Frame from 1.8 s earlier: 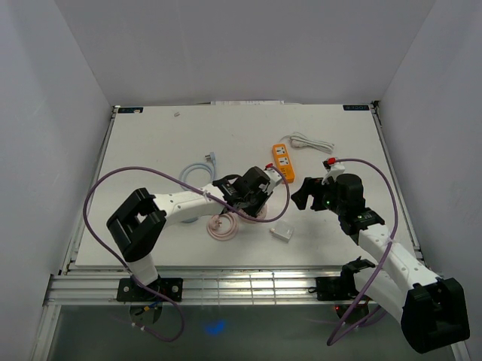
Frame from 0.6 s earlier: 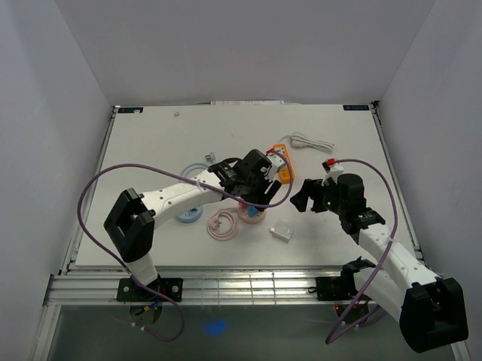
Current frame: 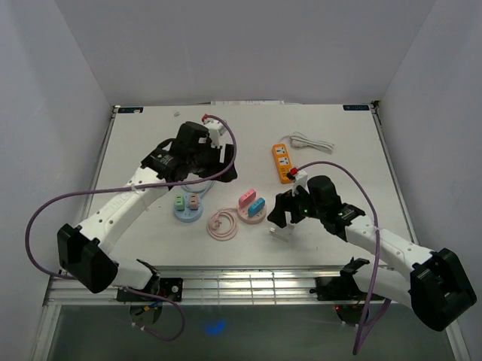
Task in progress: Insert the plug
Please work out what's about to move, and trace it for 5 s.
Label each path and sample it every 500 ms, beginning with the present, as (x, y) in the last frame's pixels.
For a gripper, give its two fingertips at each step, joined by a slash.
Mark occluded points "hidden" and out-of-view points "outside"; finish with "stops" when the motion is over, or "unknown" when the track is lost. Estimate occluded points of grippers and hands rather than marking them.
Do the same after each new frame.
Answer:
orange power strip: (283, 163) (283, 163) (283, 163) (283, 163) (283, 163) (283, 163) (285, 167) (292, 189) (294, 193) stops
round pink socket with plugs: (252, 211) (241, 200) (231, 189) (215, 178) (205, 171) (204, 171) (204, 171) (204, 171) hidden (204, 171) (204, 171)
robot's left gripper: (218, 171)/(238, 176) (182, 171)/(201, 167) (169, 166)/(190, 161) (159, 165)/(180, 157) (165, 158)/(184, 151) (184, 158)/(204, 154) (187, 159)/(207, 155) (210, 171)/(230, 173) (218, 183)/(240, 185) (209, 177)/(228, 176) (209, 183)/(228, 182)
robot's right gripper: (268, 217)/(283, 208) (259, 224)/(276, 213) (240, 211)/(256, 201) (203, 182)/(218, 172) (247, 155)/(266, 148) (270, 168)/(291, 162) (280, 173)/(292, 171) (289, 202)/(304, 200) (284, 208)/(306, 202) (270, 231)/(287, 217) (275, 238)/(290, 223)

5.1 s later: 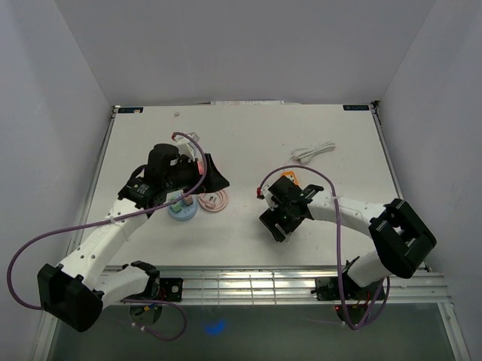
white plug adapter: (282, 232) (269, 204) (257, 176) (252, 159) (251, 151) (249, 149) (248, 149) (246, 152) (238, 161) (264, 154) (267, 164)
robot's left gripper: (209, 184)/(228, 183) (207, 187)/(226, 187) (208, 174)/(226, 176) (227, 169)/(246, 177) (231, 154)/(252, 163) (234, 150)/(256, 160) (239, 144)/(259, 153) (249, 147)/(256, 151) (238, 161)/(246, 165) (264, 153)/(271, 159) (264, 163)/(270, 169)
robot's right gripper: (276, 239)/(289, 225) (268, 234)/(280, 225) (247, 177)/(260, 179) (245, 150)/(253, 158) (246, 148)/(252, 157) (245, 145)/(249, 155) (242, 149)/(246, 159) (242, 148)/(246, 159) (271, 134)/(277, 149) (296, 156)/(314, 164) (297, 187)/(319, 188)

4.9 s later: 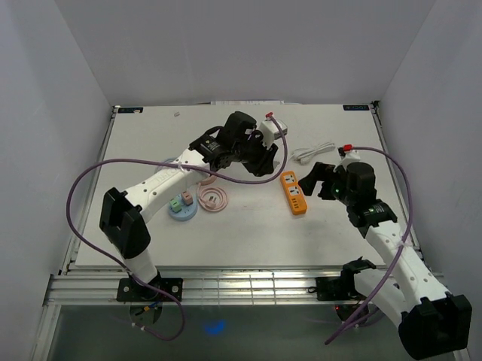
white plug adapter: (271, 162) (257, 167) hidden hidden hidden hidden (266, 197) (266, 201) (266, 203) stops
orange power strip: (294, 193) (294, 193) (291, 193) (273, 208) (270, 211) stops
robot's left gripper: (267, 163)/(273, 170) (256, 169)/(262, 175) (247, 166)/(253, 171) (241, 175)/(247, 180) (241, 184)/(246, 189) (255, 193)/(260, 198) (263, 199)/(268, 206) (263, 202)/(268, 209) (266, 205)/(271, 212) stops
robot's right gripper: (300, 181)/(322, 183) (288, 202)/(310, 199) (285, 208)/(300, 204) (271, 223)/(282, 217) (267, 222)/(286, 210) (295, 197)/(317, 196) (314, 200)/(334, 205) (326, 199)/(345, 208) stops

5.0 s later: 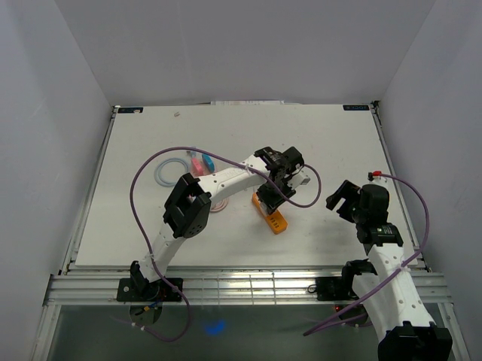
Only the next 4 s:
robot's left gripper: (266, 207)/(271, 214) (263, 207)/(268, 213) (264, 209)/(269, 215) (263, 205)/(272, 215) (266, 194)/(278, 209) (269, 199)/(274, 206) (268, 193)/(279, 206) (229, 164)/(252, 174) (178, 180)/(203, 180)
robot's right gripper: (328, 198)/(347, 208) (327, 199)/(346, 209) (327, 199)/(346, 209) (327, 199)/(345, 209) (327, 199)/(345, 208) (327, 197)/(345, 207) (327, 194)/(345, 204) (322, 186)/(343, 192) (324, 181)/(345, 184)

